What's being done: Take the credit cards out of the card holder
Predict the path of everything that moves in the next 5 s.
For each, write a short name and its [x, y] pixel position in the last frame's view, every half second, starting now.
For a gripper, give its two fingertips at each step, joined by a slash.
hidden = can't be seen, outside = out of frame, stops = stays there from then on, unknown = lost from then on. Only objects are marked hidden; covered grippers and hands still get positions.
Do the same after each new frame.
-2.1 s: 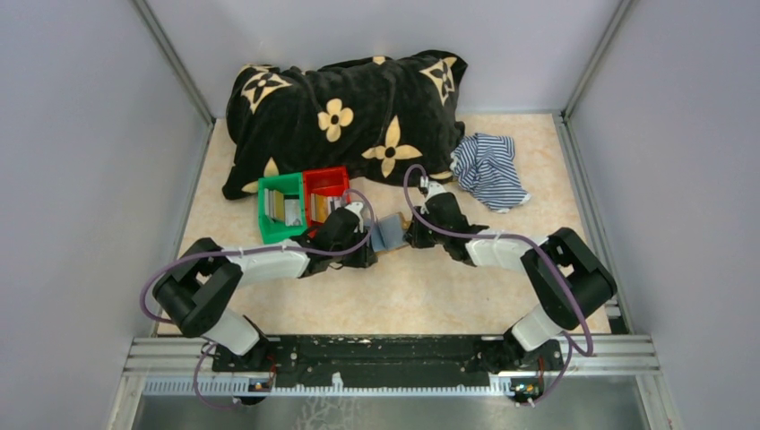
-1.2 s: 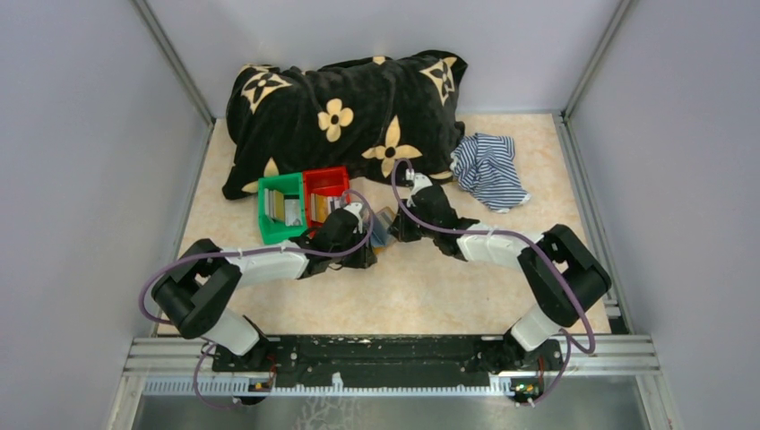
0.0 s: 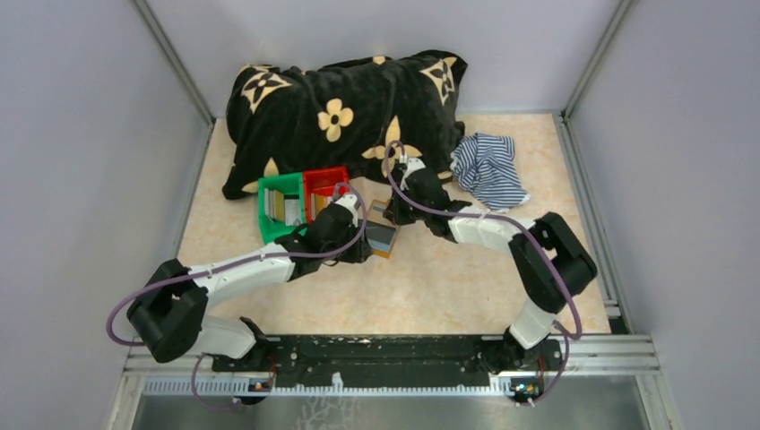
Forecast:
tan card holder: [380, 229] [381, 234] [378, 241] [372, 247] [372, 248] [372, 248] [375, 247] stops
black card: [379, 234] [377, 239] [373, 245] [364, 246] [363, 246] [364, 246] [366, 245] stops
robot's left gripper: [364, 249]/[371, 250] [352, 248]/[371, 250] [345, 246]/[373, 249] [354, 241]/[370, 243] [346, 257]/[346, 257] [349, 252]/[349, 252] [358, 247]/[358, 247] stops
robot's right gripper: [384, 215]/[384, 215] [384, 192]/[384, 192] [397, 221]/[397, 221] [396, 231]/[396, 231] [377, 244]/[379, 244] stops

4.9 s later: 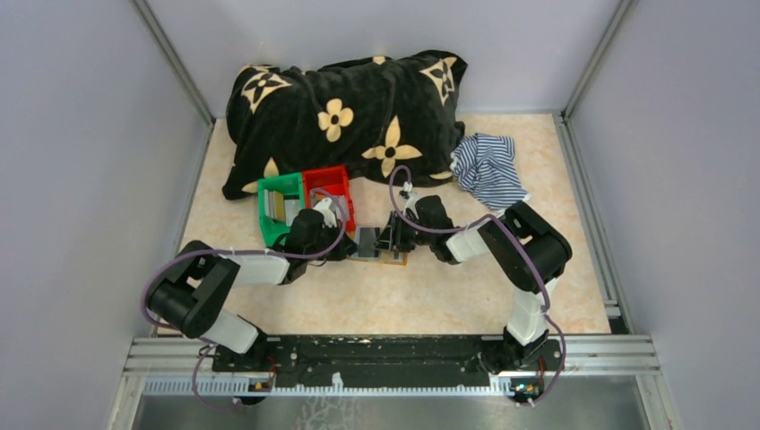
black card: [369, 242] [370, 242] [376, 240] [389, 233] [389, 226] [385, 223] [379, 222] [362, 200] [322, 182] [286, 191] [280, 197]
robot's left gripper: [359, 247]/[359, 247] [359, 247]/[359, 247] [359, 247]/[359, 247] [356, 248]/[362, 247] [364, 233]/[375, 236] [374, 229]/[379, 231] [380, 231]/[381, 231] [370, 223]/[370, 223] [316, 184]/[316, 184] [286, 187]/[286, 187] [285, 199]/[285, 199]
robot's right gripper: [372, 246]/[377, 247] [374, 249]/[376, 249] [382, 248]/[382, 248] [394, 242]/[394, 242] [400, 227]/[400, 227] [392, 233]/[392, 233] [389, 236]/[389, 236] [387, 235]/[390, 235] [387, 242]/[390, 243] [384, 250]/[386, 251] [382, 244]/[383, 245]

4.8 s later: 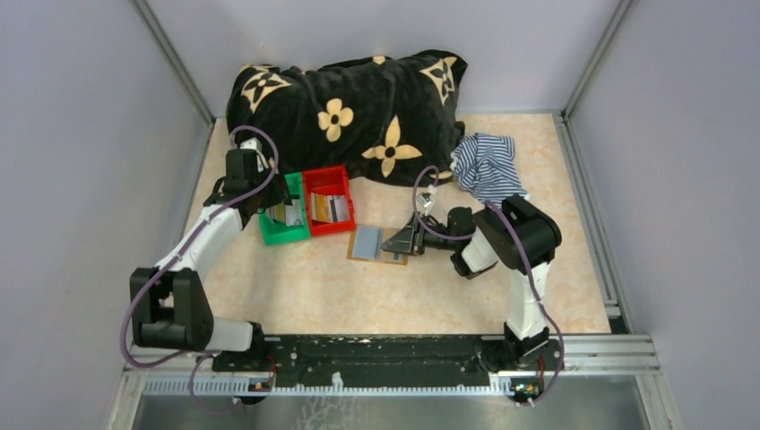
black card: [280, 194] [280, 205] [281, 210] [283, 212] stops
robot's left gripper: [283, 193]/[283, 193] [284, 208]/[284, 208] [277, 210]/[277, 210] [271, 213]/[274, 211] [269, 188]/[274, 185] [353, 198]/[358, 199] [375, 226]/[379, 226] [382, 229]/[386, 230] [384, 237]/[387, 238] [379, 239]/[383, 239] [374, 251]/[378, 251]
robot's right gripper: [382, 245]/[383, 246] [382, 244]/[384, 245] [385, 241]/[386, 242] [385, 241]/[387, 242] [386, 243]/[388, 245] [398, 230]/[403, 230] [407, 237]/[414, 237] [408, 237]/[415, 237] [405, 248]/[414, 247] [401, 252]/[410, 251] [406, 247]/[407, 247]

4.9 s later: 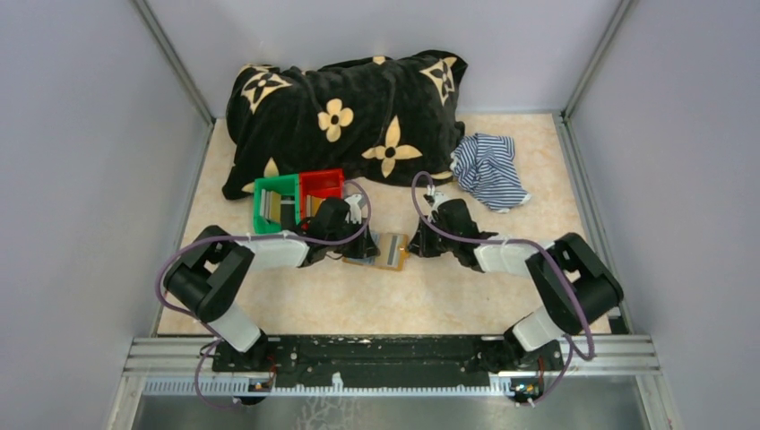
tan card holder: [374, 249] [375, 248] [378, 251] [378, 251] [379, 254] [377, 261] [377, 263] [378, 263] [378, 263] [379, 263] [373, 265]
robot's left gripper: [374, 251]/[378, 251] [377, 251]/[380, 251] [380, 252]/[383, 252] [380, 253]/[383, 253] [383, 255]/[386, 255] [393, 252]/[395, 252] [380, 253]/[382, 253] [369, 269]/[371, 268] stops
robot's right gripper: [407, 248]/[407, 248] [398, 238]/[405, 237] [405, 238]/[405, 238] [407, 243]/[407, 243] [406, 245]/[406, 245] [401, 245]/[401, 245] [401, 242]/[403, 241] [383, 254]/[383, 253] [391, 254]/[391, 254] [403, 247]/[403, 247] [397, 250]/[397, 250]

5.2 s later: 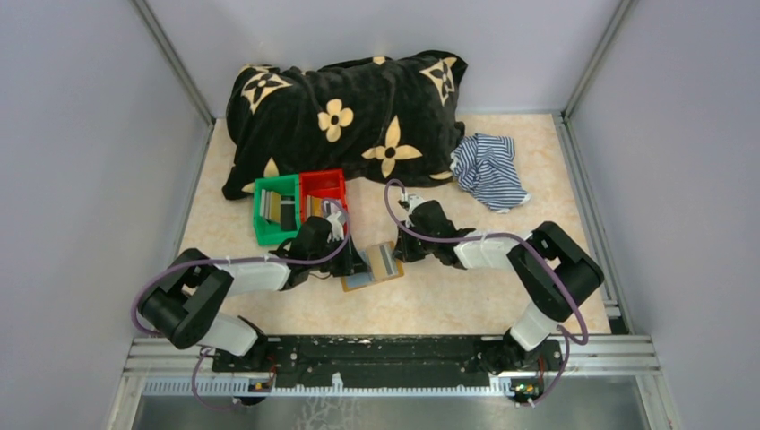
robot's left gripper: [366, 268]/[368, 267] [365, 268]/[367, 268] [364, 268]/[366, 268] [364, 268]/[366, 268] [364, 269]/[366, 268] [349, 266]/[352, 266] [338, 248]/[342, 248] [341, 271]/[345, 271] stops
robot's right gripper: [392, 255]/[392, 255] [382, 256]/[382, 256] [377, 256]/[380, 255] [374, 259]/[380, 257] [358, 265]/[363, 262] [356, 274]/[361, 272] [357, 275]/[363, 273] [359, 268]/[367, 265] [356, 270]/[366, 266] [356, 270]/[363, 267] [365, 265]/[365, 265]

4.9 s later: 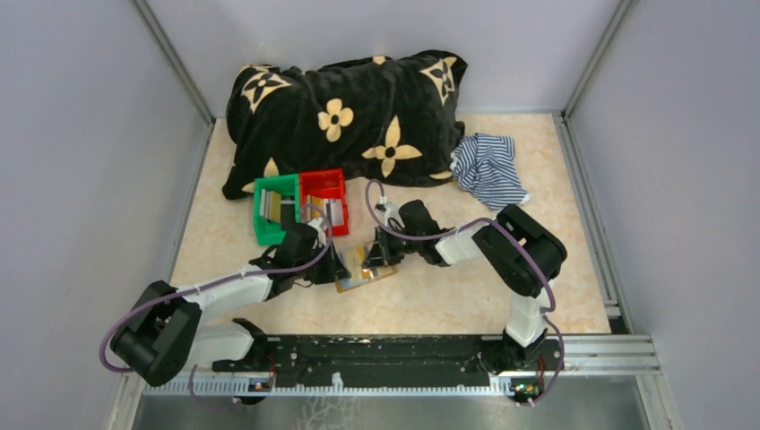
yellow card: [361, 264] [379, 248] [384, 233] [370, 219] [364, 217] [360, 223] [358, 230] [357, 230] [341, 205] [319, 185] [314, 201]
robot's left gripper: [345, 276]/[349, 275] [349, 272]/[352, 271] [338, 252]/[346, 252] [349, 231]/[357, 233] [353, 227]/[359, 230] [354, 226]/[358, 229] [351, 225]/[354, 227] [351, 227]/[351, 227] [340, 201]/[340, 201] [316, 181]/[316, 181] [315, 198]/[315, 198]
robot's right gripper: [363, 266]/[363, 266] [378, 255]/[378, 255] [391, 232]/[391, 232] [374, 220]/[374, 220] [372, 219]/[372, 219] [368, 225]/[368, 225] [365, 232]/[365, 232] [364, 233]/[364, 233] [375, 223]/[377, 223] [381, 232]/[385, 233] [380, 236]/[384, 237]

